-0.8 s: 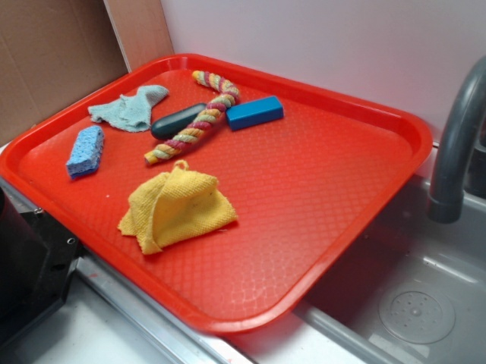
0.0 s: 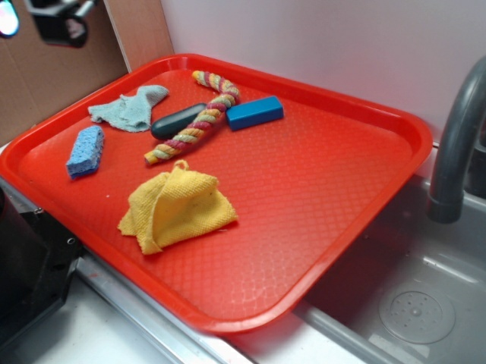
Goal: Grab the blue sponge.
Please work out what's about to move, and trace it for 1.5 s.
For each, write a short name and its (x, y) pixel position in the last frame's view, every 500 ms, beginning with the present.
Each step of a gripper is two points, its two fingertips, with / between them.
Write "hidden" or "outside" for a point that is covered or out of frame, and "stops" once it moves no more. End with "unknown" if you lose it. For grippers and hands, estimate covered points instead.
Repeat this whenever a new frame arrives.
robot's right gripper: (22, 35)/(76, 42) (33, 121)/(93, 109) (56, 161)/(109, 152) (69, 160)/(111, 158)

